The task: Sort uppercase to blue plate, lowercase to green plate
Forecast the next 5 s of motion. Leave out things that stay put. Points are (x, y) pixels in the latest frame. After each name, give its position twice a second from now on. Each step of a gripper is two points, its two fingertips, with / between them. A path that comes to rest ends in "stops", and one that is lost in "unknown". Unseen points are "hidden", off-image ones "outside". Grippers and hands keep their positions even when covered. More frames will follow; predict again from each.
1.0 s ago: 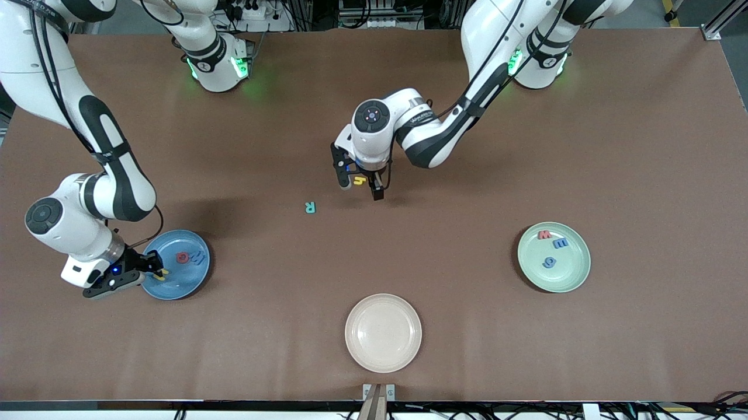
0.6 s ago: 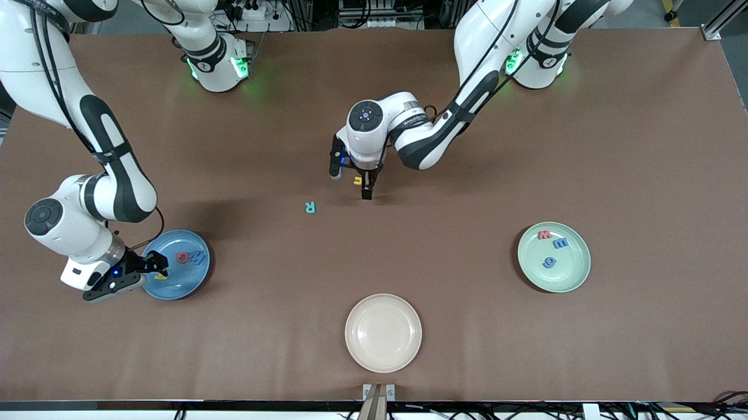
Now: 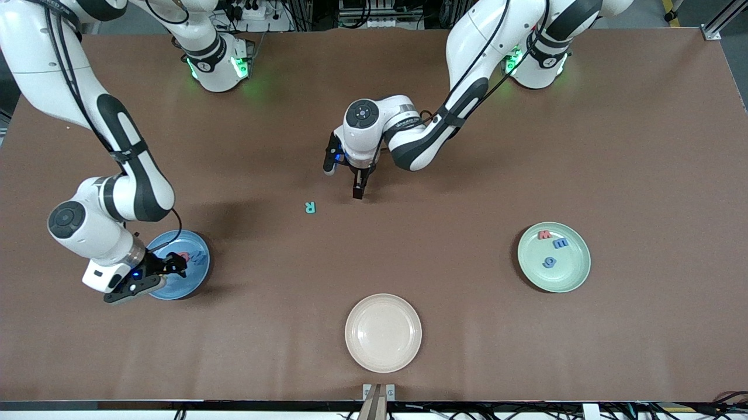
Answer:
yellow lowercase letter h: hidden hidden hidden (360, 181) hidden hidden hidden hidden hidden (543, 251) (543, 251)
robot's left gripper: (364, 168)/(359, 194) (363, 168)/(358, 194) (362, 171)/(357, 192) (358, 179)/(356, 186) (376, 199)/(375, 207) (441, 223)/(444, 231) (522, 242)/(528, 250) (561, 244)/(568, 250) (539, 240)/(566, 256) (559, 219)/(600, 234) (570, 185)/(618, 194)
robot's right gripper: (149, 288)/(181, 275) (181, 275)/(212, 267) (203, 258)/(234, 255) (213, 252)/(244, 253) (229, 246)/(260, 247) (277, 224)/(307, 225) (289, 210)/(318, 210) (295, 206)/(324, 204) (295, 205)/(324, 204) (295, 208)/(323, 207) (303, 209)/(316, 209)

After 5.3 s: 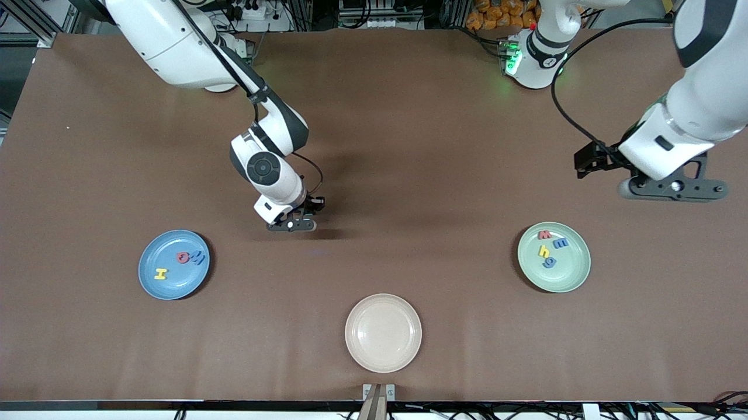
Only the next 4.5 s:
robot's left gripper: (579, 176)/(628, 178) (626, 172)/(676, 169) (627, 171)/(677, 168) (631, 166)/(681, 164) (631, 165)/(681, 162) (635, 154)/(686, 147) (631, 144)/(682, 137) (641, 142)/(691, 134) stops
robot's right gripper: (303, 211)/(312, 211) (245, 236)/(255, 234) (165, 257)/(175, 253) (148, 263)/(169, 254) (134, 257)/(168, 245) (120, 223)/(158, 211) (84, 198)/(128, 188) (46, 162)/(95, 154) (44, 148)/(91, 141) (40, 149)/(86, 143)

